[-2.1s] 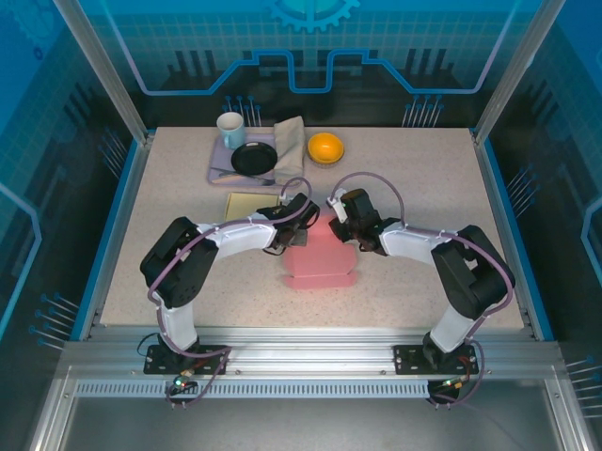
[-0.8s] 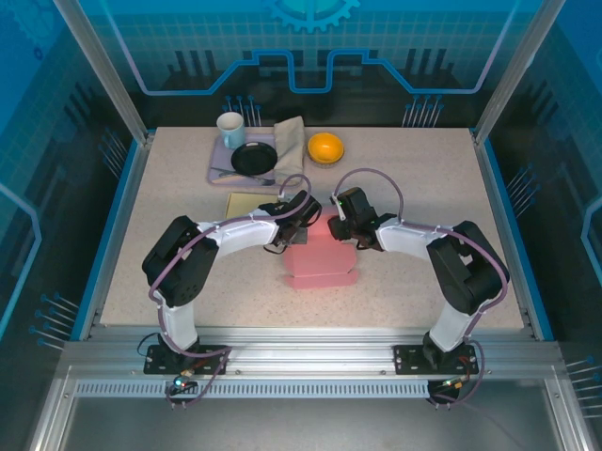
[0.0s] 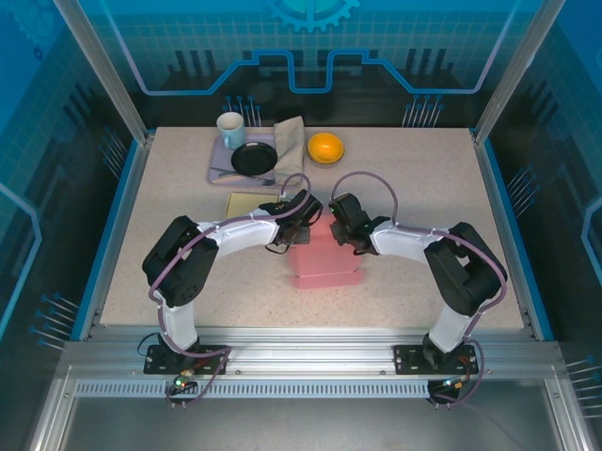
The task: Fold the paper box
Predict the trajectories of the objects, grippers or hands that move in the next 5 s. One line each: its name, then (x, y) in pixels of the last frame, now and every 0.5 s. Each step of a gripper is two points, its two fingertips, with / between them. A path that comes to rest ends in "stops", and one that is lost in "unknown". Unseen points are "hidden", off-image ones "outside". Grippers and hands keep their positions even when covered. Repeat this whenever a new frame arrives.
robot's left gripper: (291, 233)/(293, 233) (292, 231)/(294, 231) (291, 233)/(293, 233) (296, 232)/(297, 232) (292, 235)/(293, 234) (286, 232)/(288, 231) (282, 230)/(284, 230) (285, 227)/(287, 228) (285, 228)/(288, 228) (281, 224)/(294, 225) (273, 222)/(286, 222)
robot's right gripper: (344, 226)/(349, 224) (347, 223)/(349, 223) (345, 226)/(353, 225) (351, 225)/(353, 225) (345, 229)/(362, 229) (337, 226)/(355, 223) (341, 204)/(356, 204) (333, 214)/(344, 214) (336, 215)/(342, 215) stops

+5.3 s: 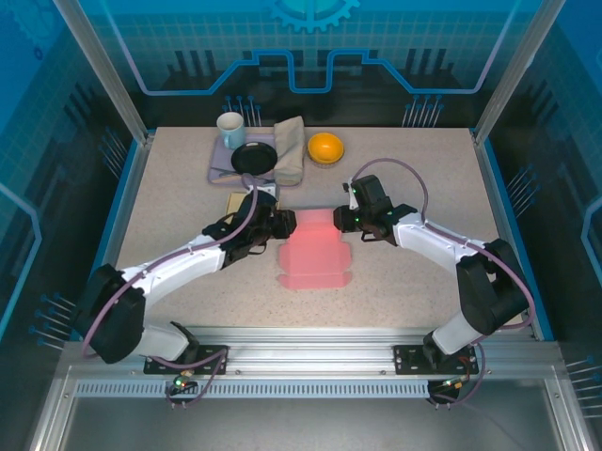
pink paper box: (314, 249) (314, 249) (314, 248) (317, 247) (318, 247) (318, 247) (313, 233) (299, 210) (293, 218) (295, 234) (305, 237)
robot's left gripper: (281, 218)/(291, 218) (285, 221)/(289, 220) (286, 220)/(289, 219) (265, 233)/(277, 231) (276, 272)/(294, 269) (292, 284)/(305, 281) (297, 268)/(297, 267) (254, 232)/(254, 232) (252, 226)/(253, 226) (264, 220)/(264, 221) (307, 216)/(306, 234)
robot's right gripper: (338, 218)/(344, 217) (337, 218)/(344, 217) (338, 218)/(344, 217) (344, 218)/(350, 218) (345, 218)/(351, 218) (345, 219)/(352, 219) (343, 219)/(360, 219) (354, 175)/(372, 165) (336, 189)/(345, 167) (379, 177)/(398, 163) (399, 172)/(423, 163)

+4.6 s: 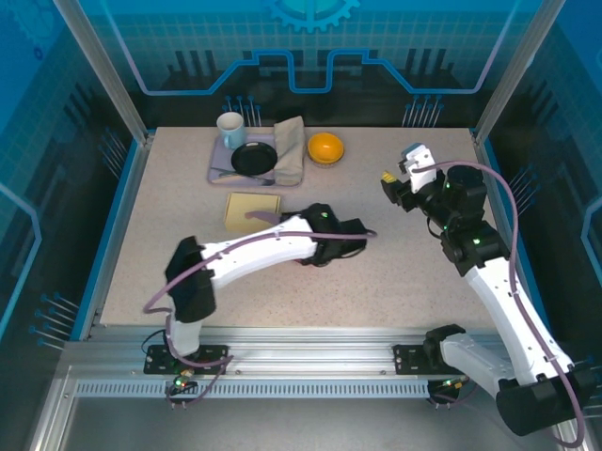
pink paper box: (295, 238) (306, 237) (309, 238) (309, 238) (309, 238) (313, 243) (312, 247) (309, 251) (307, 253) stops
robot's left gripper: (281, 224)/(281, 225) (309, 210)/(310, 229) (236, 188)/(260, 196) (252, 205)/(274, 189) (275, 210)/(299, 192) (285, 225)/(307, 208) (289, 232)/(309, 216) (296, 229)/(303, 221) (297, 226)/(297, 226) stops
robot's right gripper: (387, 173)/(407, 160) (401, 173)/(425, 165) (397, 178)/(418, 174) (366, 207)/(383, 211) (348, 222)/(364, 236) (339, 223)/(354, 239) (330, 226)/(344, 242) (326, 228)/(341, 243) (325, 238)/(340, 253) (321, 238)/(333, 254) (323, 245)/(330, 256)

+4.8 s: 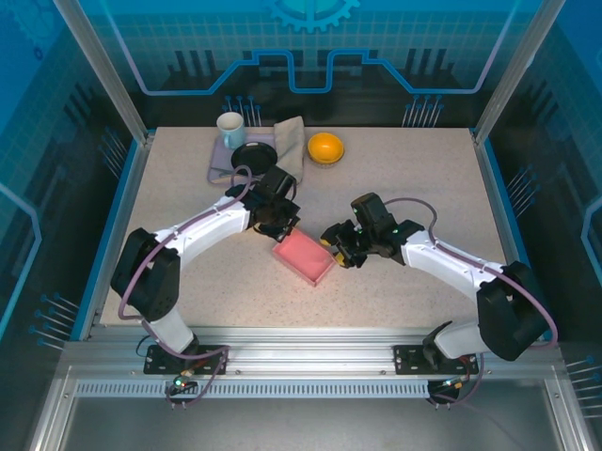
pink paper box: (305, 255) (303, 256) (304, 254) (309, 250) (313, 249) (316, 244) (320, 237) (324, 229) (327, 227) (328, 227) (329, 233)
robot's left gripper: (294, 227)/(295, 226) (292, 231)/(293, 231) (291, 234)/(292, 233) (294, 245)/(308, 229) (266, 223)/(285, 202) (276, 226)/(298, 209) (279, 204)/(303, 189) (299, 213)/(322, 200) (288, 216)/(312, 204) (297, 216)/(320, 204) (302, 220)/(326, 208)
robot's right gripper: (323, 242)/(332, 255) (325, 248)/(330, 256) (329, 250)/(330, 253) (333, 242)/(333, 243) (340, 242)/(340, 242) (341, 239)/(341, 239) (349, 218)/(349, 218) (349, 220)/(349, 220) (353, 224)/(353, 224) stops

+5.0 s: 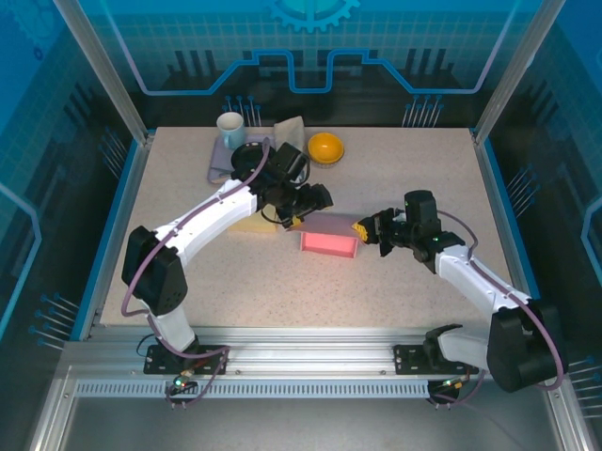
pink paper box: (329, 233) (330, 231) (330, 228) (330, 242) (328, 250) (326, 256) (323, 257) (319, 258) (314, 257) stops
robot's left gripper: (303, 219)/(327, 207) (295, 224)/(320, 212) (306, 223)/(324, 214) (308, 228)/(322, 222) (296, 243)/(310, 239) (289, 253)/(304, 248) (286, 253)/(301, 248) (282, 252)/(303, 246) (278, 242)/(309, 231) (283, 260)/(314, 247) (282, 264)/(312, 249)
robot's right gripper: (355, 228)/(355, 228) (358, 226)/(358, 226) (358, 226)/(358, 226) (359, 235)/(359, 236) (363, 229)/(366, 233) (362, 234)/(366, 237) (344, 250)/(352, 252) (345, 253)/(357, 254) (339, 252)/(350, 255) stops

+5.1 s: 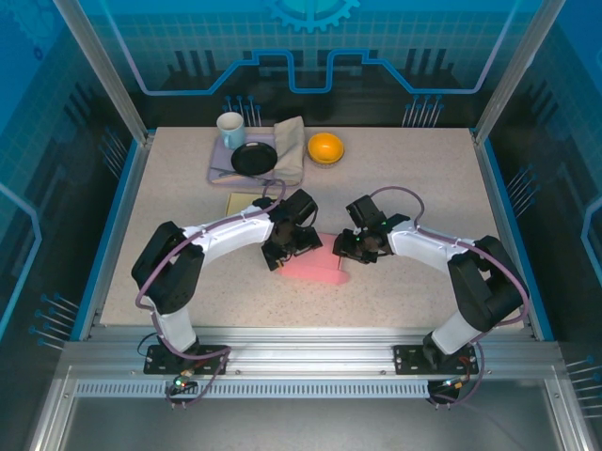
robot's right gripper: (338, 252)/(350, 256) (338, 252)/(350, 256) (338, 252)/(350, 256) (338, 252)/(350, 256) (338, 252)/(350, 256) (343, 254)/(356, 258) (339, 267)/(352, 270) (335, 273)/(346, 276) (331, 277)/(342, 280) stops

